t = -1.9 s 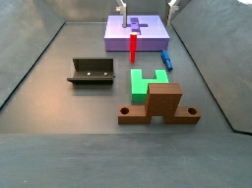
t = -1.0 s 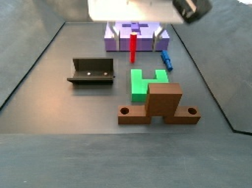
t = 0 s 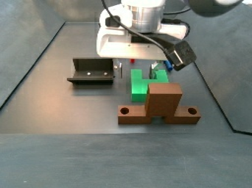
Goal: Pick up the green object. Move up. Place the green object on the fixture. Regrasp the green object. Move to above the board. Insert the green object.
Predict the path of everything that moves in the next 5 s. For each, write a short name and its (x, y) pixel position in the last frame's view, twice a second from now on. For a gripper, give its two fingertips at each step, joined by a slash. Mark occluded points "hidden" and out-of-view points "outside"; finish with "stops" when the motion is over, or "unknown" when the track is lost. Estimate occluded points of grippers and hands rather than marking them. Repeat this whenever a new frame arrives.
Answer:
green U-shaped block: (150, 86) (150, 86) (150, 86) (151, 83) (152, 84) (153, 74) (149, 68) (135, 59) (122, 51) (110, 44) (102, 43)
gripper: (120, 76)/(148, 78) (121, 78)/(148, 80) (128, 78)/(141, 78) (128, 76)/(141, 76) (130, 76)/(143, 76) (128, 69)/(140, 70) (126, 60)/(140, 61) (111, 49)/(125, 50) (99, 38)/(113, 40) (91, 31)/(104, 32) (83, 29)/(96, 30)

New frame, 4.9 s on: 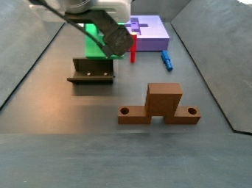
green U-shaped block: (104, 42) (92, 44) (90, 54) (88, 64) (89, 63) stops
gripper: (85, 30)/(98, 30) (71, 30)/(85, 31) (66, 41)/(80, 42) (69, 50)/(81, 51) (69, 50)/(82, 51) (63, 50)/(91, 52) (49, 36)/(80, 39) (43, 39)/(75, 40) (42, 41)/(76, 42) (45, 37)/(79, 39) (50, 37)/(83, 41)

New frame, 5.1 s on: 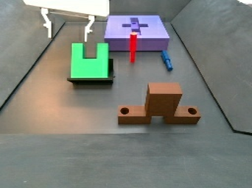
green U-shaped block: (90, 63) (90, 63) (90, 63) (90, 63) (90, 63) (90, 63) (89, 62) (90, 61) (90, 60) (84, 30) (79, 8)
gripper: (51, 38)/(83, 41) (57, 40)/(87, 43) (59, 46)/(87, 49) (60, 50)/(88, 53) (60, 52)/(88, 54) (62, 55)/(90, 57) (71, 56)/(83, 57) (72, 56)/(85, 56) (73, 54)/(86, 55) (66, 33)/(80, 34) outside

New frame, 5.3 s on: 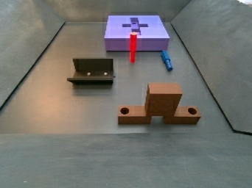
green U-shaped block: hidden hidden hidden hidden hidden hidden hidden (142, 1) (137, 4) (137, 8) (138, 13)
gripper: outside outside outside outside outside outside outside outside outside (121, 1)/(131, 1) (122, 8)/(131, 7)

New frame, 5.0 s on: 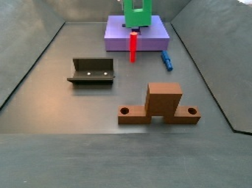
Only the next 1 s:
green U-shaped block: (138, 13) (136, 16) (135, 18)
gripper: (122, 8)/(131, 7) (122, 8)/(132, 7) (119, 12)/(128, 11)

